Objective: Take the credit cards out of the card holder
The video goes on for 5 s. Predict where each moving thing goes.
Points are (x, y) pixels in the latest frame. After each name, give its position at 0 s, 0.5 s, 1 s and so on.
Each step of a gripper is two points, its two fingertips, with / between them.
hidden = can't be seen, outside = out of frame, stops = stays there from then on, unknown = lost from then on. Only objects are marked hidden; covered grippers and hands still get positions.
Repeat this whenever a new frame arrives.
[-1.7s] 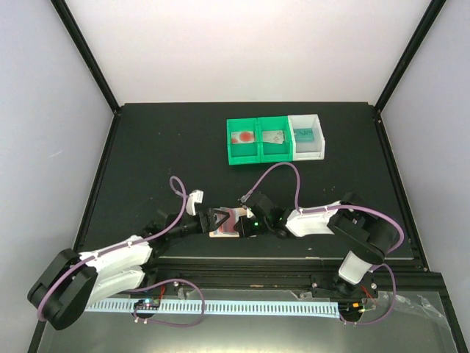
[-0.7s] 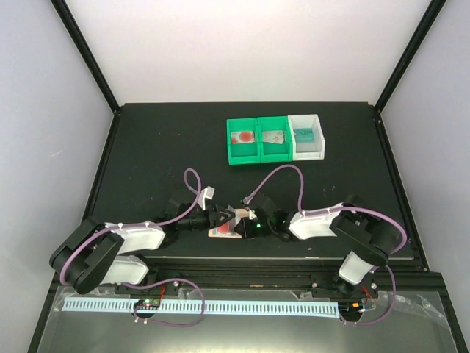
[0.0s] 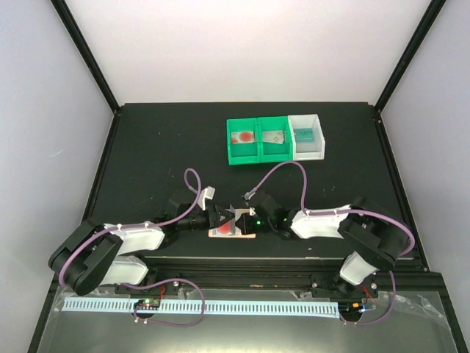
right gripper: (235, 223)/(236, 225) (242, 218)/(243, 220) (247, 214)/(248, 217) (244, 216)/(245, 219) stops

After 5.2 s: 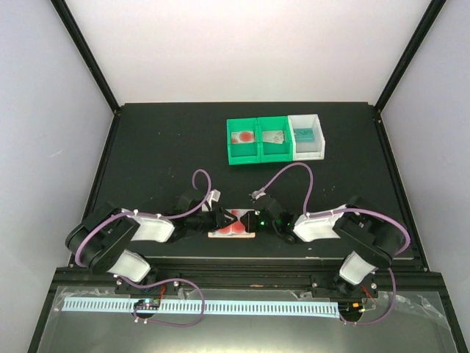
red and white card: (238, 222) (237, 222) (236, 223) (234, 223) (233, 223) (231, 222) (227, 220) (222, 216) (220, 207) (222, 205) (222, 214)
left gripper: (237, 218)/(237, 220) (235, 217)/(235, 219) (235, 217)/(235, 220) (234, 219)/(234, 221) (232, 219)/(232, 221) (232, 218)/(232, 219) (226, 218)/(226, 220) (220, 216)/(220, 218) (218, 209)/(218, 211) stops
right gripper: (240, 218)/(241, 221) (242, 221)/(243, 223) (241, 220)/(242, 222) (239, 219)/(239, 221) (238, 219)/(238, 221) (237, 219)/(237, 221) (238, 219)/(238, 221) (241, 220)/(241, 222) (234, 215)/(235, 218) (227, 215)/(228, 219) (230, 223)/(231, 226)

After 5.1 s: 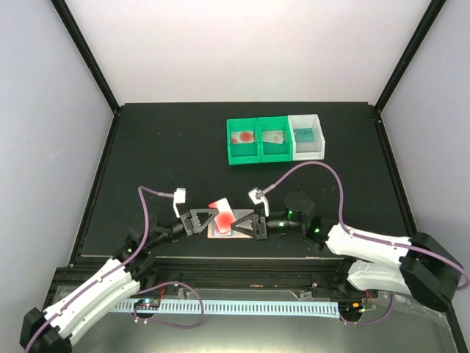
red and white card: (222, 215) (233, 239) (234, 248) (235, 247) (235, 238) (226, 202) (222, 169) (236, 137) (242, 132) hidden hidden
left gripper: (218, 210)/(218, 212) (217, 231)/(217, 234) (220, 238)/(219, 241) (221, 240)/(220, 242) (222, 233)/(221, 236) (214, 203)/(214, 205) (214, 171)/(215, 173) (230, 139)/(231, 141) (239, 137)/(240, 139) (243, 135)/(244, 138) (247, 134)/(248, 137)
right gripper: (231, 224)/(231, 227) (245, 244)/(247, 247) (247, 252)/(248, 255) (247, 252)/(248, 255) (246, 240)/(245, 248) (254, 221)/(247, 234) (259, 223)/(263, 230) (262, 219)/(267, 226) (267, 216)/(272, 224) (271, 213)/(275, 221) (276, 210)/(279, 218)

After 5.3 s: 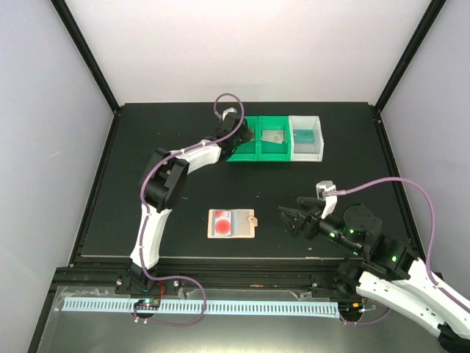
left gripper: (250, 133)/(250, 136) (249, 127)/(250, 134) (248, 122)/(248, 133) (235, 147)/(234, 158) (219, 192)/(217, 201) (219, 212)/(215, 217) (219, 217)/(218, 221) (221, 220)/(221, 222) (221, 218)/(221, 220) (219, 221)/(219, 223) (219, 222)/(219, 224)
right gripper: (278, 207)/(281, 215) (279, 207)/(282, 215) (278, 207)/(281, 215) (271, 208)/(275, 215) (264, 212)/(267, 218) (253, 215)/(256, 221) (242, 218)/(244, 221) (235, 221)/(236, 224) (234, 223)/(234, 225) stops

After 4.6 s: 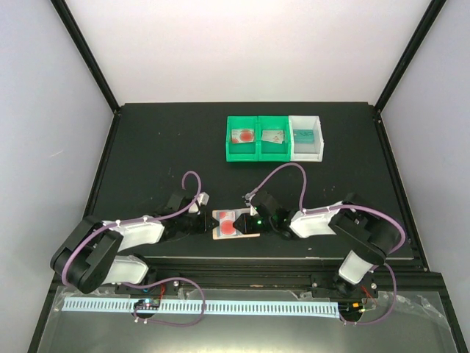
red and white card: (228, 224) (228, 223) (228, 222) (230, 222) (230, 221) (236, 219) (242, 221) (250, 224) (249, 232) (247, 238) (243, 237)
left gripper: (219, 222)/(219, 224) (219, 222)/(219, 224) (219, 222)/(219, 224) (219, 221)/(219, 224) (220, 221)/(220, 223) (221, 221)/(221, 223) (222, 216)/(221, 219) (224, 210)/(222, 214) (224, 218)/(223, 222) (223, 223)/(224, 230) (228, 226)/(228, 232)
right gripper: (233, 224)/(234, 226) (232, 223)/(233, 225) (234, 222)/(234, 223) (235, 221)/(236, 223) (236, 220)/(236, 222) (242, 218)/(242, 219) (248, 220)/(248, 221) (255, 222)/(255, 224) (254, 229)/(255, 231) (254, 234)/(254, 235) (250, 232)/(250, 233)

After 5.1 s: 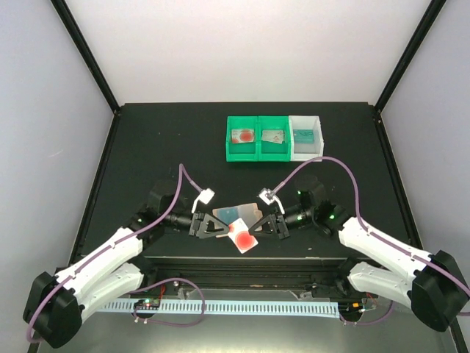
red and white card: (242, 235) (241, 233) (238, 214) (229, 198) (221, 186) (218, 184) (216, 183) (216, 184) (230, 170) (243, 152) (241, 143)
left gripper: (229, 227)/(229, 232) (230, 226)/(230, 229) (226, 211)/(226, 213) (218, 199)/(218, 202) (210, 190)/(210, 192) (208, 189)/(208, 191) (205, 188)/(206, 190) (200, 187)/(202, 190) (200, 190)/(200, 196) (204, 195)/(202, 204) (207, 197)/(203, 207)
right gripper: (249, 231)/(249, 232) (247, 227)/(248, 229) (245, 215)/(245, 216) (241, 202)/(241, 204) (236, 191)/(237, 193) (231, 190)/(231, 192) (227, 190)/(227, 192) (226, 190)/(226, 192) (237, 176)/(238, 178) (248, 156)/(249, 159) (246, 147)/(246, 149)

